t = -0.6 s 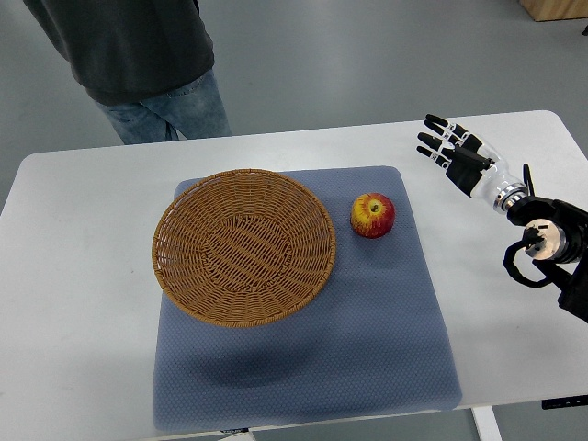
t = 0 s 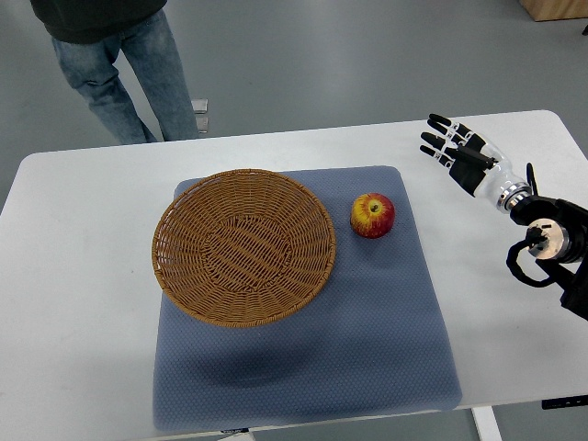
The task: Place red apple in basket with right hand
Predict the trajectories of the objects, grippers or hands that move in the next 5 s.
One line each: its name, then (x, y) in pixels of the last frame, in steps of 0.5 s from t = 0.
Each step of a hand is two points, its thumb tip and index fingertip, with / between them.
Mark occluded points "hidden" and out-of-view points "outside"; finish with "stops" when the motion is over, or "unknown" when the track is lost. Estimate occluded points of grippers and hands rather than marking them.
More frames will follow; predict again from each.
red apple: (372, 215) (372, 215) (372, 215) (372, 215) (372, 215) (372, 215) (372, 215) (373, 215) (374, 211) (347, 191) (261, 191)
white and black robot hand: (447, 151)/(421, 148) (447, 151)/(421, 147) (435, 156)/(412, 148) (404, 171)/(387, 149) (374, 186)/(362, 151) (367, 210)/(349, 174) (367, 227)/(345, 193) (369, 236)/(347, 205) (367, 231)/(350, 202) (340, 211)/(322, 182) (257, 216)/(230, 187)

